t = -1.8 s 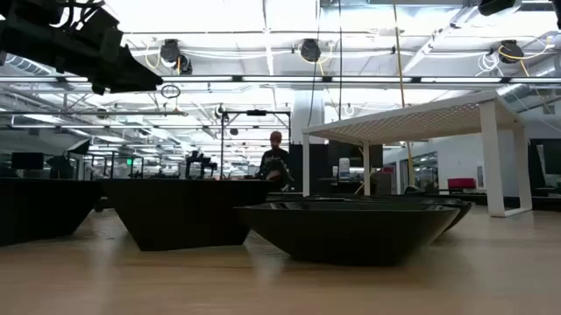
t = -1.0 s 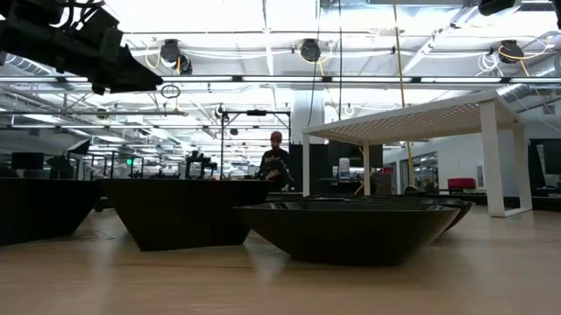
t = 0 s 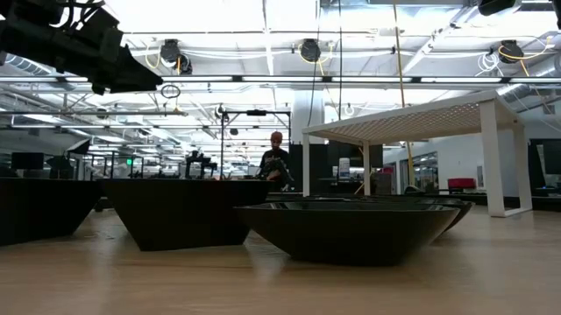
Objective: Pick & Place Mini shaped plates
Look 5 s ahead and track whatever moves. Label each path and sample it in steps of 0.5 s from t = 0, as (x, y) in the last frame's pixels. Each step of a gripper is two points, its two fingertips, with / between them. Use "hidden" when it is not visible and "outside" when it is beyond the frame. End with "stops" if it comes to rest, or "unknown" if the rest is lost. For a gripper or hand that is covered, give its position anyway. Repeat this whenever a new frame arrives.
black mini plate 1: (105, 204) (105, 204) (105, 204) (105, 204) (105, 204) (105, 204) (105, 204) (105, 204) (106, 202) (106, 199) (142, 179)
robot's left gripper: (159, 88)/(164, 82) (159, 88)/(164, 83) (159, 88)/(164, 83) (159, 88)/(164, 82) (161, 77)/(167, 70) (147, 124)/(153, 114) (60, 187)/(78, 183) (79, 202)/(99, 199) (72, 208)/(91, 206) (83, 206)/(83, 206) (140, 151)/(141, 151)

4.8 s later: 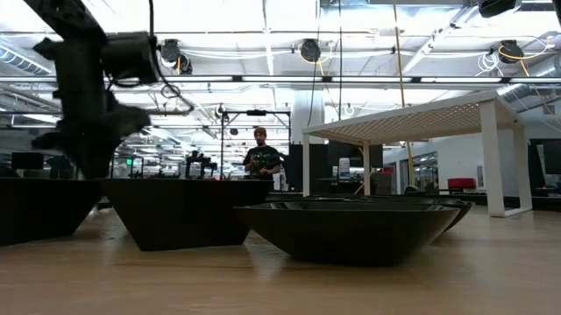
black mini plate 1: (107, 198) (194, 151) (280, 103) (342, 89) (346, 110) (346, 117) (344, 123) stops
robot's left gripper: (105, 186)/(106, 186) (219, 67)/(220, 67) (304, 43)/(304, 43) (337, 99)/(338, 99) (337, 110)/(338, 109) (338, 110)/(339, 108) (304, 85)/(311, 79) (211, 123)/(218, 121) (156, 196)/(171, 194) (179, 194)/(195, 190) (177, 203)/(193, 200)

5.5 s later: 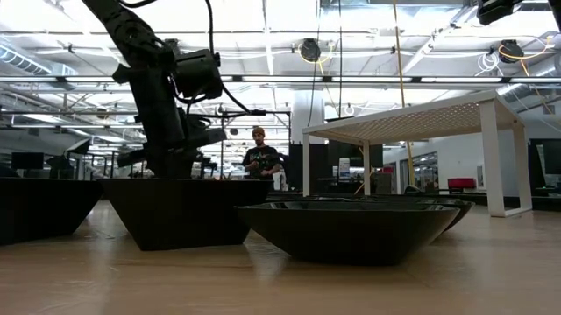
black mini plate 2: hidden hidden (270, 88) (319, 64) (336, 89) (339, 101) (342, 112) (342, 121) stops
robot's left gripper: (186, 200)/(187, 200) (212, 164)/(212, 164) (265, 62)/(265, 61) (318, 60)/(318, 60) (326, 84)/(327, 84) (330, 95)/(330, 95) (332, 101)/(334, 100) (306, 87)/(309, 84) (191, 98)/(206, 96) (136, 180)/(163, 172) (118, 199)/(148, 191)

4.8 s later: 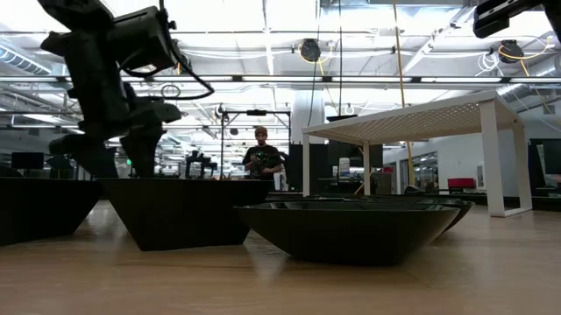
black mini plate 3: hidden hidden hidden hidden (258, 76) (298, 77) (339, 87) (342, 109) (344, 117) stops
robot's left gripper: (119, 197)/(149, 189) (120, 211)/(150, 204) (127, 210)/(146, 206) (143, 202)/(144, 202) (214, 122)/(215, 122) (303, 53)/(303, 53) (332, 96)/(333, 95) (332, 99)/(335, 97) (321, 82)/(327, 76) (283, 10)/(289, 3) outside

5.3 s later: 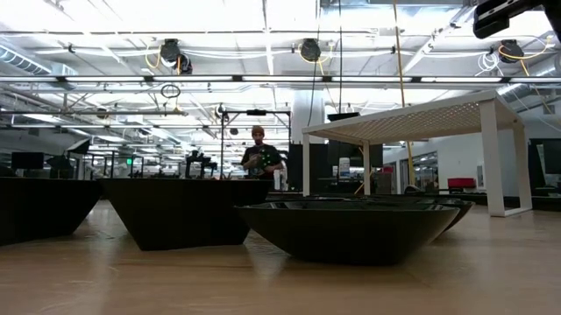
robot's left gripper: outside outside outside outside (247, 54)/(254, 51) (241, 134)/(248, 131) (265, 175)/(275, 167) (261, 193)/(269, 193) (262, 207)/(267, 207) (267, 190)/(271, 189) (268, 189)/(271, 189)

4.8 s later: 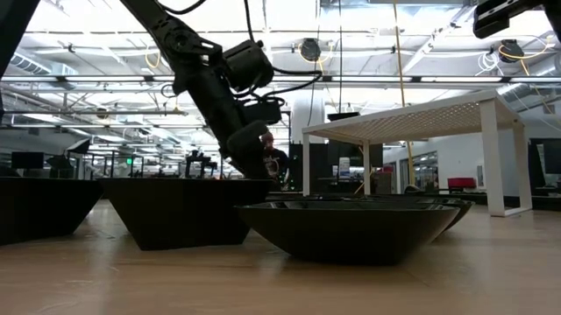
black mini plate 4: hidden hidden hidden hidden hidden hidden (295, 82) (315, 89) (339, 98) (351, 106) (345, 118)
robot's left gripper: (267, 189)/(270, 189) (267, 190)/(269, 190) (264, 193)/(267, 192) (260, 198)/(263, 198) (262, 201)/(265, 200) (264, 199)/(264, 199) (281, 98)/(281, 98) (308, 71)/(309, 70) (339, 93)/(339, 92) (333, 100)/(336, 97) (330, 98)/(337, 92)

